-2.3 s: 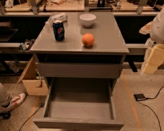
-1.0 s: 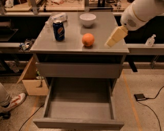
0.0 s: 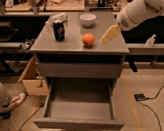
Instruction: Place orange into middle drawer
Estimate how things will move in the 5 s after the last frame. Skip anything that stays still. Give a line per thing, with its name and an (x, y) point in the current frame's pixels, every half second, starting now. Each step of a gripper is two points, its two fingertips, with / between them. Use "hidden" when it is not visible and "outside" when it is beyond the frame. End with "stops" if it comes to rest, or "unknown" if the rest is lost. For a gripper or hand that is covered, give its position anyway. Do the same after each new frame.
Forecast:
orange: (88, 40) (88, 40) (88, 40) (88, 40) (86, 40) (85, 41) (89, 42) (92, 43) (93, 43) (92, 52) (90, 62)
robot gripper with yellow fingers: (101, 44)/(101, 40) (92, 44)/(93, 39) (85, 45)/(86, 40) (80, 46)/(82, 40) (80, 46)/(81, 40) (79, 45)/(81, 40) (83, 46)/(84, 40) (86, 48)/(88, 41) (87, 48)/(88, 42) (85, 57)/(87, 50) (83, 67)/(85, 61)

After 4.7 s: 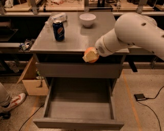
orange: (91, 55) (89, 66) (87, 77) (86, 86) (88, 90) (88, 93) (86, 93) (83, 95) (83, 96) stops
robot gripper with yellow fingers: (85, 60)/(86, 53) (82, 71)/(84, 64) (80, 82)/(82, 75) (79, 90)/(81, 84) (82, 94)/(83, 88) (82, 96)/(84, 91) (80, 96)/(82, 91) (78, 98)/(80, 93) (77, 99)/(79, 94) (77, 100)/(79, 95) (77, 100)/(78, 95)

